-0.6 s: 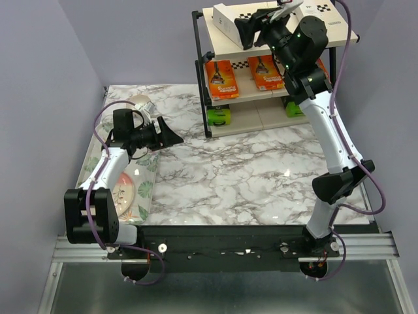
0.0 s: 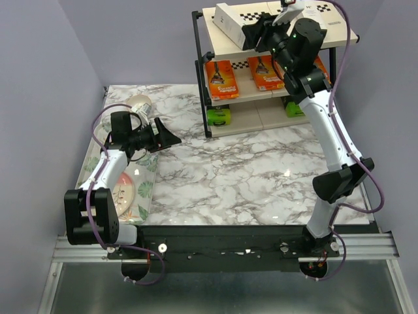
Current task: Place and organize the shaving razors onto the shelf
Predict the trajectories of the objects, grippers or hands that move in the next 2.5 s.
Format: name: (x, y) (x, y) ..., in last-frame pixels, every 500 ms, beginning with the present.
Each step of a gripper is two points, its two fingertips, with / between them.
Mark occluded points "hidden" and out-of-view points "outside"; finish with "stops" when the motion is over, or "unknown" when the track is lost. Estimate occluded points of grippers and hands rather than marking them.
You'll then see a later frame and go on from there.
robot's left gripper: (171, 144)/(181, 140) (170, 145)/(180, 140) (170, 144)/(180, 139) (169, 145)/(178, 140) (168, 145)/(177, 139) (162, 132)/(174, 127)
robot's right gripper: (243, 27)/(253, 26) (243, 34)/(258, 33) (233, 39)/(256, 32) (232, 41)/(249, 37) (231, 39)/(253, 34) (260, 63)/(287, 55)

